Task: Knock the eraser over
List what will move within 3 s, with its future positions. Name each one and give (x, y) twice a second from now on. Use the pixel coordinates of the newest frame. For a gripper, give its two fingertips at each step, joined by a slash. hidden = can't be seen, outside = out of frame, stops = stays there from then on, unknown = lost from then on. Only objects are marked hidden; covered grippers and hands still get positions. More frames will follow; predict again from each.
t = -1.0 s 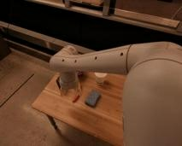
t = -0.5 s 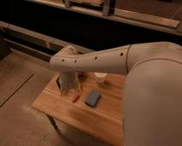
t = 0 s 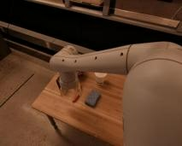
dark rectangular whiteboard eraser: (61, 85) (61, 85) (61, 85) (61, 85) (61, 85) (55, 87) (53, 87)
robot's right gripper: (63, 96)/(81, 94) (63, 96)/(81, 94) (63, 96)/(81, 94) (68, 90)/(84, 91) (68, 86)/(83, 87) (62, 85)/(77, 85) (60, 81)/(75, 82)

